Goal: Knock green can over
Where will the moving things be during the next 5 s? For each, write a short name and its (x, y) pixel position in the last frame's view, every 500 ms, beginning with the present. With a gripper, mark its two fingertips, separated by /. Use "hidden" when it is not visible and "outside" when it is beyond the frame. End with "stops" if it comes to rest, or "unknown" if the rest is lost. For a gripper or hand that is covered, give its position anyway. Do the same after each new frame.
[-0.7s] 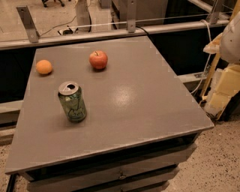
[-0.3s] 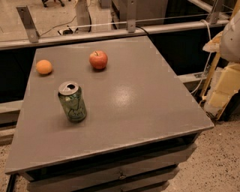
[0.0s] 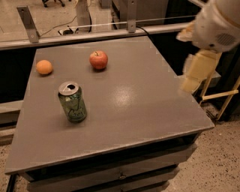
robot gripper: (183, 95)/(177, 37) (149, 78)/(142, 25) (126, 87)/(119, 35) (108, 110)/(100, 57) (93, 121)/(87, 69) (80, 126)/(78, 75) (74, 126)/(75, 76) (72, 123)/(75, 74) (69, 118)/(71, 75) (65, 113)/(68, 78) (64, 108)/(68, 80)

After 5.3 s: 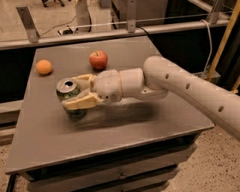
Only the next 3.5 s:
green soda can: (71, 98) (80, 84) (89, 65) (107, 82) (112, 92) (111, 95) stops
robot gripper: (63, 104)/(67, 81) (71, 91)/(74, 69) (80, 73)/(80, 55) (99, 89)/(98, 70) (103, 101)/(102, 82) (102, 108)/(102, 84) (101, 112)/(101, 77) (111, 109)/(110, 69)

